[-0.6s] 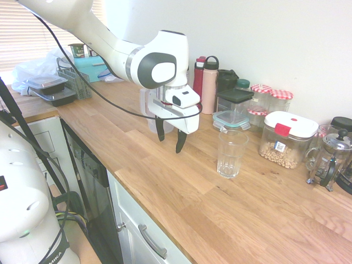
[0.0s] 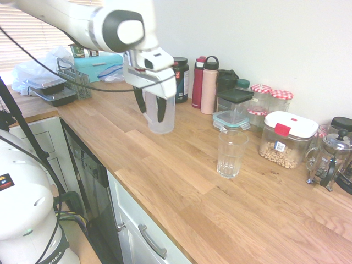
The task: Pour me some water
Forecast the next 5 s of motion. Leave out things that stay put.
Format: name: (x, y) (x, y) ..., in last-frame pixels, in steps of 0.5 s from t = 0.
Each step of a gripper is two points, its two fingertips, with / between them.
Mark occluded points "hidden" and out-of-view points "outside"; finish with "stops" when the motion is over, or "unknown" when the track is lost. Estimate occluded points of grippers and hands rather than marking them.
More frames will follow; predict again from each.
clear pitcher with blue lid: (159, 103) (159, 103) (159, 103) (161, 103) (162, 102) (162, 102) (147, 97) (146, 100) (157, 115) (178, 134) (206, 154)
gripper: (163, 121)/(147, 113) (138, 97)/(122, 92) (153, 103)/(138, 99) (156, 103)/(146, 100) (153, 102)/(149, 100) (153, 100)/(151, 100) (135, 92)/(134, 92) (133, 94)/(131, 93) (143, 109)/(140, 109) (170, 134)/(166, 133) (208, 139)/(203, 139)

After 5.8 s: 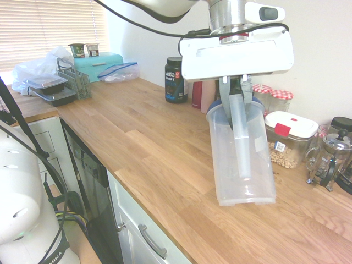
clear pitcher with blue lid: (241, 150) (244, 149) (247, 148) (240, 154) (208, 166) (191, 139) (174, 112) (161, 96) (161, 101) stops
gripper: (241, 120)/(237, 121) (242, 115)/(238, 115) (247, 113)/(243, 113) (242, 131)/(238, 131) (205, 156)/(201, 155) (158, 116)/(154, 115) (153, 92)/(151, 92) (147, 92)/(146, 91) (151, 100)/(150, 99) (153, 101)/(151, 100) (149, 103)/(141, 101)

